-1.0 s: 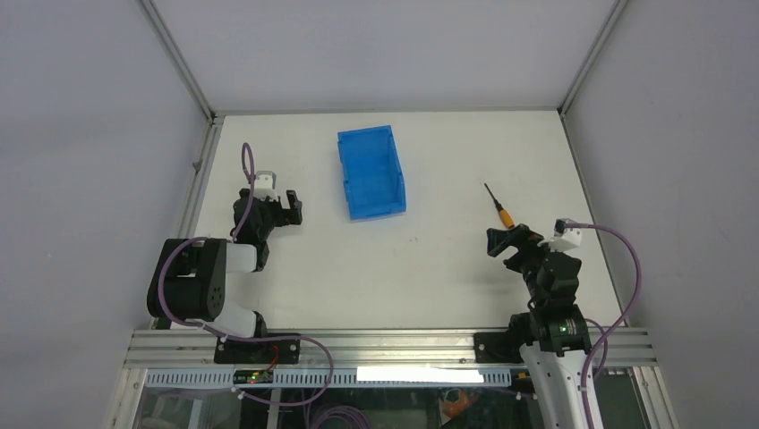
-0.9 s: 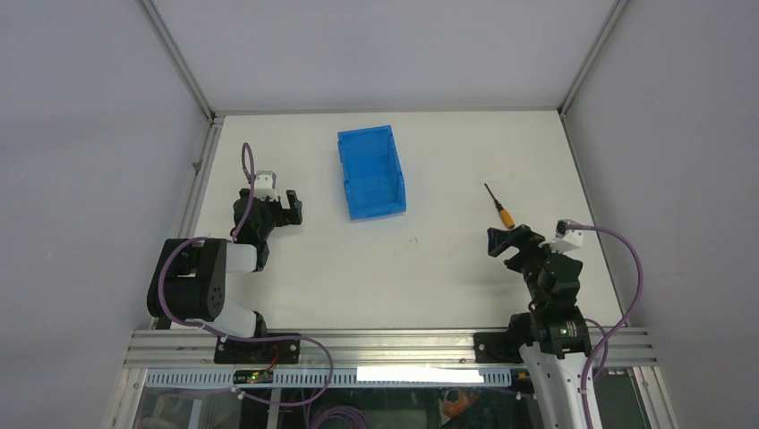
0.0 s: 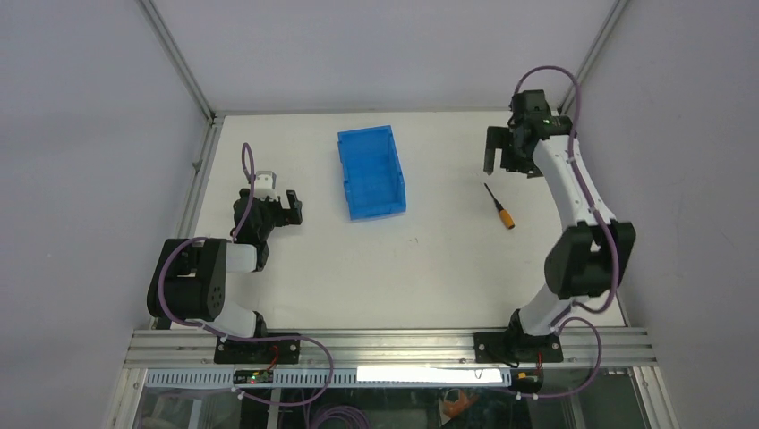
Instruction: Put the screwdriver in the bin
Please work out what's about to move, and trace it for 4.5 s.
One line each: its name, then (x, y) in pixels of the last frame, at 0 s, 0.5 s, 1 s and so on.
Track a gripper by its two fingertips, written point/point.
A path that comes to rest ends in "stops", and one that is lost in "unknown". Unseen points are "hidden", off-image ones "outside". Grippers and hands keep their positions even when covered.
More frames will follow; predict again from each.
orange-handled screwdriver: (500, 207) (500, 207) (502, 187) (464, 162) (387, 158) (374, 181) (367, 185) (359, 185) stops
robot's right gripper: (492, 172)/(529, 174) (491, 217)/(517, 216) (502, 203)/(504, 203) (473, 165)/(477, 165) (370, 158)/(374, 158) (374, 188)/(378, 188) (370, 178)/(380, 178) (384, 163)/(418, 160) (446, 214)/(477, 220) (453, 226)/(481, 235)

